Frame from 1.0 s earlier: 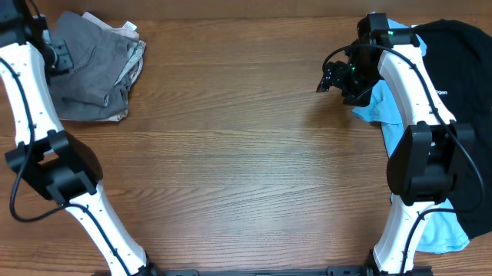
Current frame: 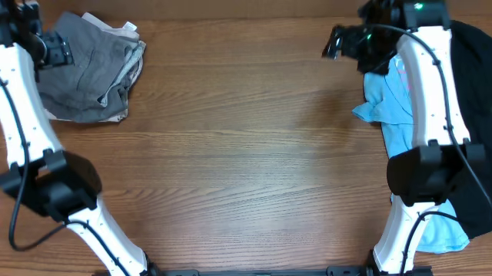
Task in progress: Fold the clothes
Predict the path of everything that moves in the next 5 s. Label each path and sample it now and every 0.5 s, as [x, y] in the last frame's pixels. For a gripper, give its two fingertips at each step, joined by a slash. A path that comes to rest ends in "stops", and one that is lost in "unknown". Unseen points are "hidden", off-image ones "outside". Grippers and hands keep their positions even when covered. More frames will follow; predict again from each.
robot's left gripper: [33, 60]/[69, 52] [40, 41]/[83, 32] [40, 41]/[84, 32] [40, 41]/[84, 32] [41, 41]/[84, 32] [41, 41]/[84, 32] [41, 41]/[84, 32] [41, 41]/[84, 32] [41, 41]/[84, 32] [41, 41]/[84, 32] [38, 11]/[98, 13]
robot's right gripper: [326, 52]/[360, 64] [350, 29]/[391, 44] [402, 49]/[453, 58] [394, 45]/[443, 55] [422, 23]/[479, 31] [381, 92]/[427, 89] [356, 148]/[396, 142] [348, 157]/[385, 154] stops

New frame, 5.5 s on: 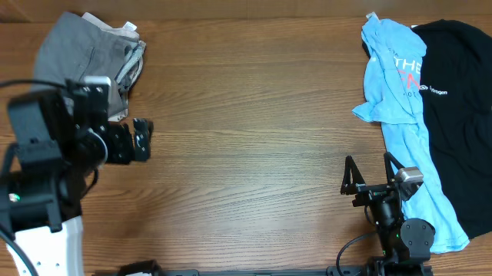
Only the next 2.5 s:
robot's left gripper: [104, 122]/[151, 124] [134, 131]/[177, 145] [127, 150]/[172, 157] [133, 159]/[175, 165] stops

